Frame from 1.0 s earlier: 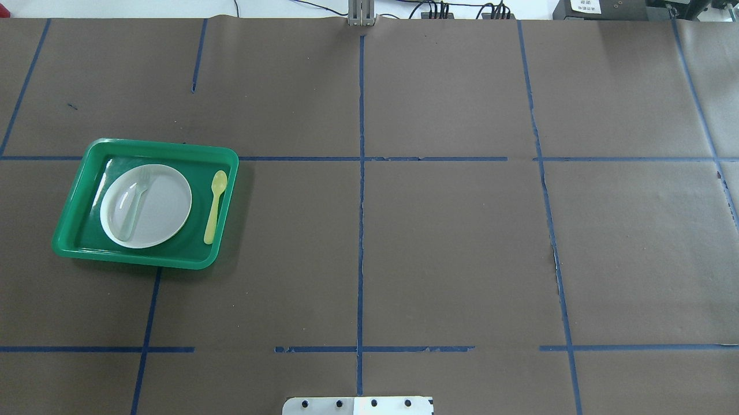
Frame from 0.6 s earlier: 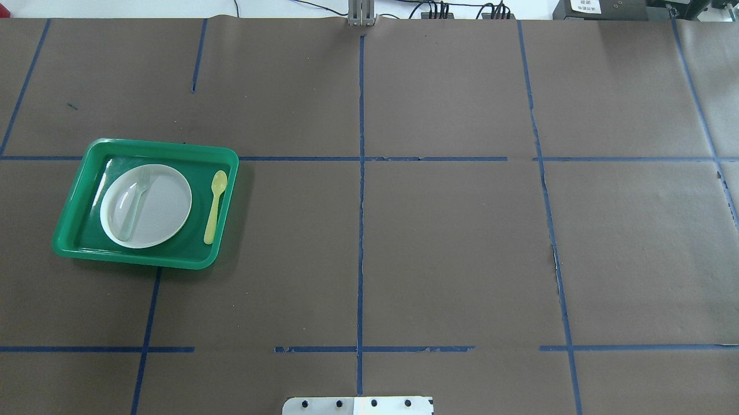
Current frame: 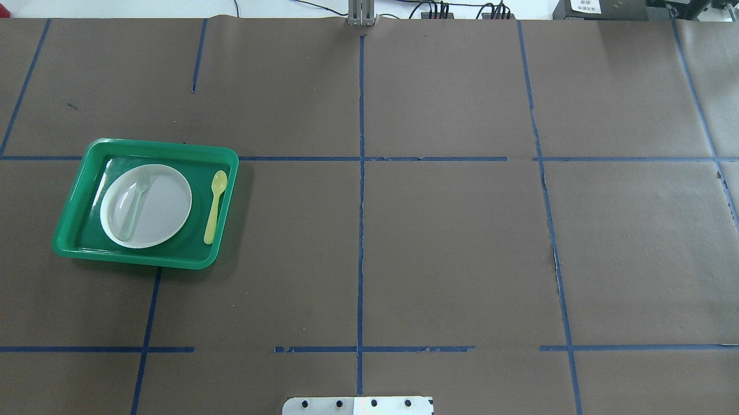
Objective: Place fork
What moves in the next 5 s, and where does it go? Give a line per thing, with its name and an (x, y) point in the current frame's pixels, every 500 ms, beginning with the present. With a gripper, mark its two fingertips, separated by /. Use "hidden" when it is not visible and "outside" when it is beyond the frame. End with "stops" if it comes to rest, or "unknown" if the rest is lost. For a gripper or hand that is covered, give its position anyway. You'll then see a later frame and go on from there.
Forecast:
pale green plastic fork: (135, 205) (135, 205) (135, 205) (135, 205) (135, 205) (135, 205) (135, 205) (135, 205) (135, 205) (134, 202) (126, 190)
robot's left gripper: outside outside (44, 177)/(87, 179) (97, 188)/(137, 191) (109, 202)/(148, 206) (120, 209)/(145, 211) (120, 212)/(143, 214) (121, 214)/(144, 216) (128, 215)/(140, 216) (133, 219)/(142, 219) (120, 201)/(129, 201)

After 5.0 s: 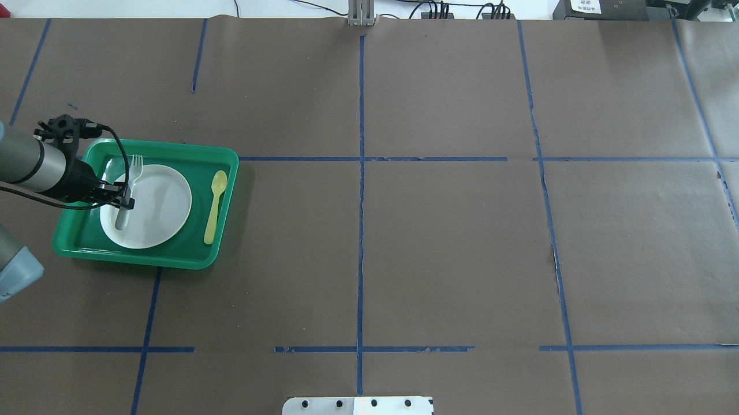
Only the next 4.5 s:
pale green plastic fork: (129, 191) (95, 181) (88, 185) (84, 190) (97, 197) stops
robot's left gripper: (124, 204)/(132, 204) (90, 190)/(99, 189) (78, 201)/(87, 201) (79, 203)/(87, 203) (67, 201)/(96, 202) (31, 189)/(73, 188) outside outside outside outside

